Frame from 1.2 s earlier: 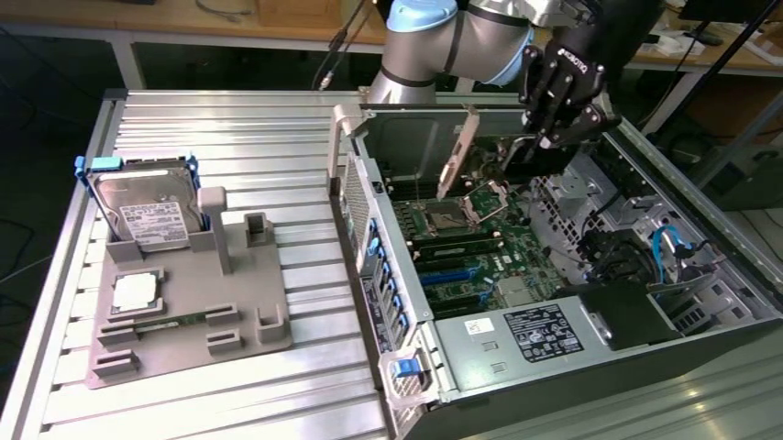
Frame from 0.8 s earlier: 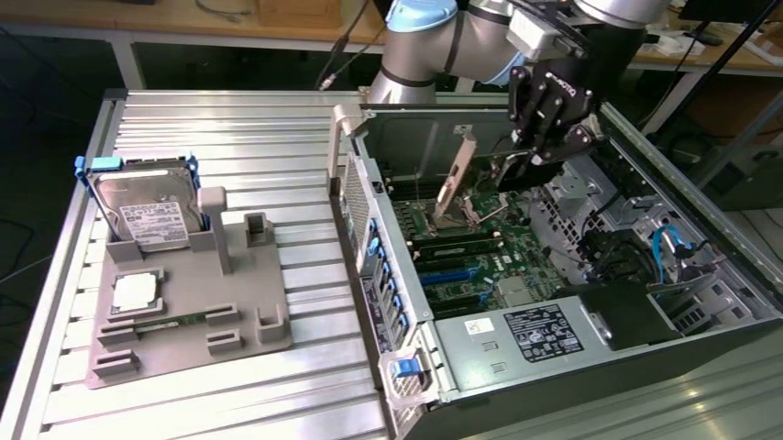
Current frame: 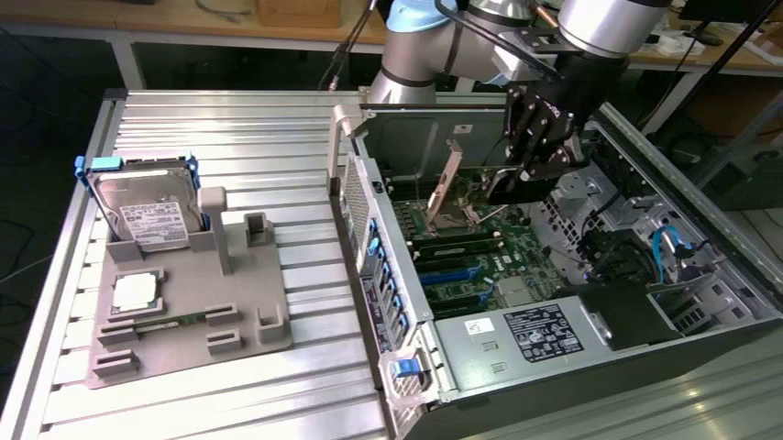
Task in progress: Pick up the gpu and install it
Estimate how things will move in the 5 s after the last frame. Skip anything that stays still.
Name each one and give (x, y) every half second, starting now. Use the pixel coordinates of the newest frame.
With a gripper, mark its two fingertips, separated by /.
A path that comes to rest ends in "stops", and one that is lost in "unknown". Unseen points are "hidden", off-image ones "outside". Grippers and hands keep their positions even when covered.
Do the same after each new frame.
graphics card with metal bracket: (492, 186) (488, 190) (485, 194) (481, 199) (478, 203) (475, 207) (473, 213) (472, 219) (471, 225) (470, 231) (469, 237)
gripper: (507, 177)/(513, 186) (504, 182)/(510, 192) (496, 187)/(502, 196) (491, 190)/(496, 200) (490, 192)/(496, 202) (487, 198)/(492, 208) (485, 204)/(490, 214) (484, 211)/(489, 221) (484, 219)/(489, 229) (482, 226)/(488, 237) (479, 229)/(485, 239)

